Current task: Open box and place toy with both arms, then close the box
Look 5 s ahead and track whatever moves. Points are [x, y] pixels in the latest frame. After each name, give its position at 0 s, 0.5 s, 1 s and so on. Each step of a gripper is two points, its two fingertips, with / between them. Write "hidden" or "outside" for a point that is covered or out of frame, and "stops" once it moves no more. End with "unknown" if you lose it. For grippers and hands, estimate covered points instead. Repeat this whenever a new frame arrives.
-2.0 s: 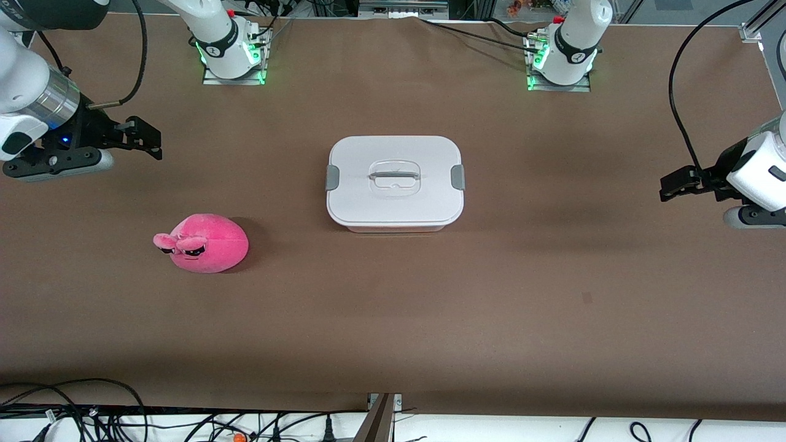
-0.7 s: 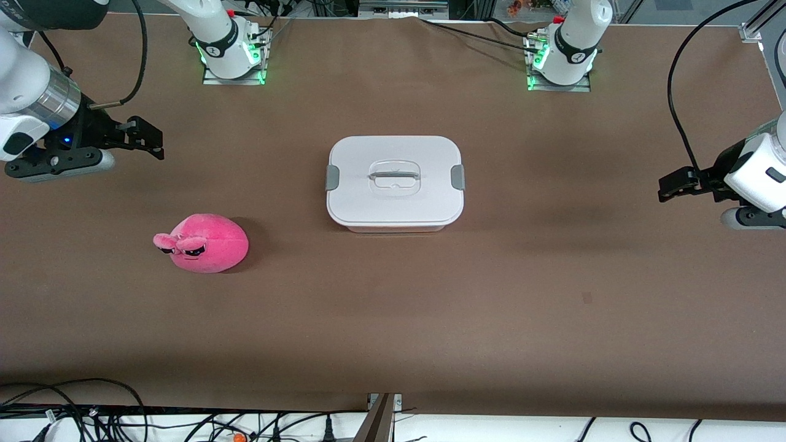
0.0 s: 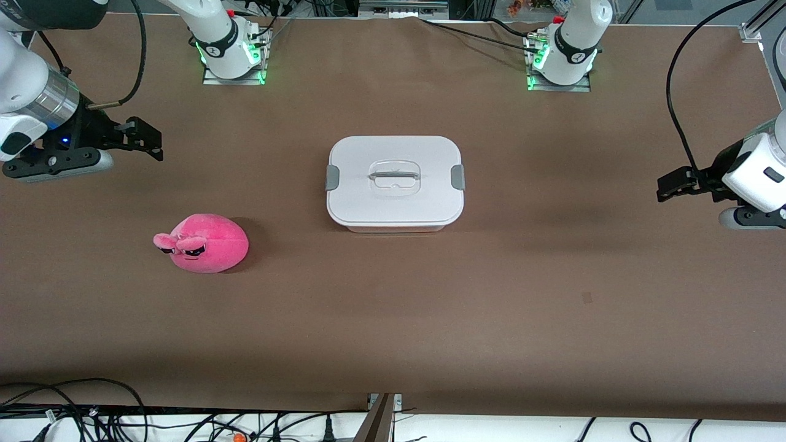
robot's left gripper: [660, 197]/[710, 197] [659, 197]/[710, 197] [659, 197]/[710, 197] [653, 196]/[704, 197] [628, 192]/[678, 196] [568, 178]/[616, 190] [442, 158]/[475, 182] [418, 173]/[432, 209] [399, 168]/[405, 203] [398, 168]/[402, 202] [397, 171]/[401, 198]
robot's right gripper: [111, 164]/[159, 157] [111, 165]/[159, 157] [112, 165]/[160, 158] [113, 168]/[161, 161] [114, 169]/[161, 162] [113, 170]/[161, 163] [141, 205]/[182, 201] [160, 224]/[198, 220] [167, 235]/[203, 231] [172, 240]/[204, 235] [184, 241]/[191, 239]

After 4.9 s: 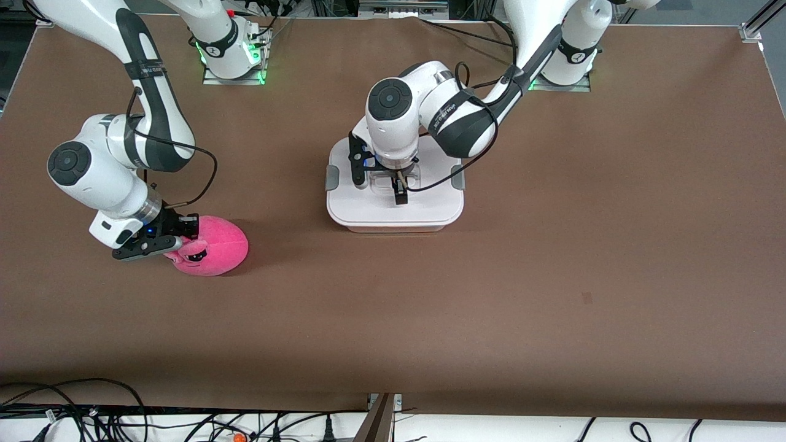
white box lid with handle: [394, 180] [397, 181] [399, 182] [415, 192] [498, 235] [574, 259] [581, 262] [579, 263] [578, 264] stops
pink plush toy: [205, 246] [203, 244] [201, 242] [203, 237] [238, 211] [291, 172] [331, 159] [355, 169] [368, 180] [375, 192] [391, 193]
robot's left gripper: [397, 169]/[401, 199] [397, 178]/[399, 190] [397, 176]/[397, 179] [411, 177]/[411, 180] [504, 225]/[505, 228] [594, 252]/[596, 254] [592, 255]/[594, 257] stops
robot's right gripper: [182, 241]/[194, 239] [184, 242]/[187, 241] [172, 243]/[175, 242] [174, 235]/[177, 234] [217, 210]/[220, 208] [285, 160]/[287, 157] [340, 143]/[342, 141] [367, 160]/[368, 157] [377, 169]/[378, 167] [385, 190]/[387, 179] [394, 203]/[404, 176]

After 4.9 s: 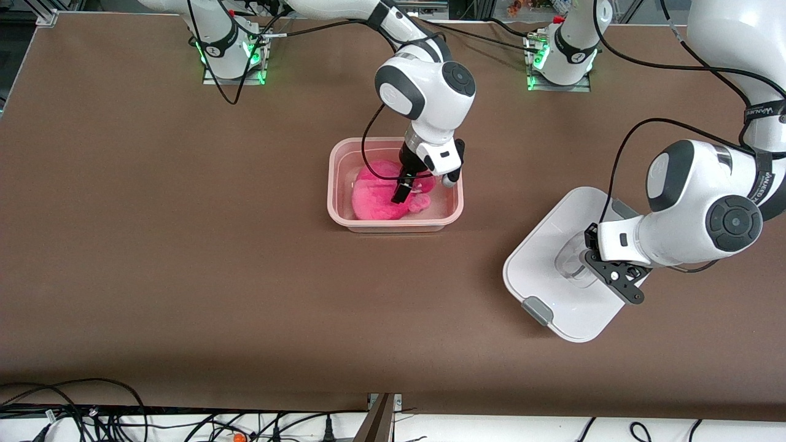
white box lid with handle: [578, 264] [544, 254] [486, 231] [420, 191] [399, 184] stops
robot's left gripper: [590, 256]/[592, 258] [562, 250]/[564, 252] [492, 223]/[493, 226] [422, 185]/[422, 187] [401, 180]/[401, 183] [396, 175]/[396, 178] [403, 182]/[403, 185] [404, 177]/[404, 180] [403, 176]/[403, 178] [402, 175]/[402, 177] [396, 173]/[396, 175]
robot's right gripper: [395, 201]/[403, 176] [374, 221]/[398, 194] [268, 218]/[311, 193] [148, 161]/[195, 144] [135, 154]/[184, 146] [112, 149]/[163, 143] [101, 150]/[152, 145] [98, 150]/[150, 145] [94, 150]/[146, 145] stops

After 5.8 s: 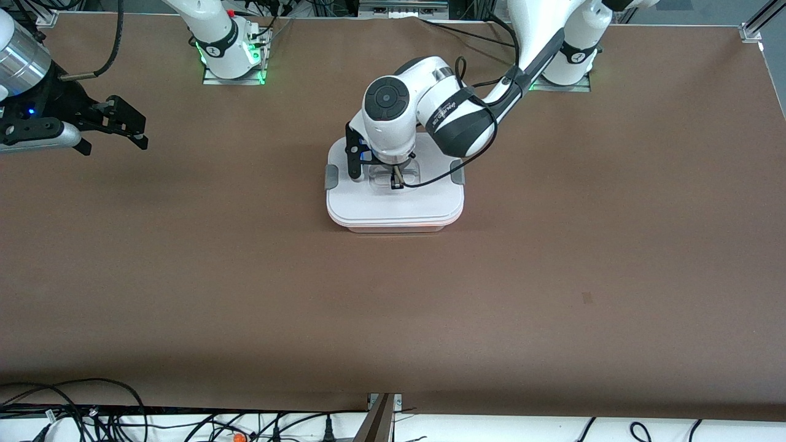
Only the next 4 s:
robot's left gripper: [396, 174]/[396, 177] [396, 178]/[397, 180] [395, 174]/[397, 187] [411, 191]/[422, 227] [504, 240]/[530, 275] [623, 240]/[666, 271] [680, 167]/[732, 178] [673, 146]/[724, 149] unknown

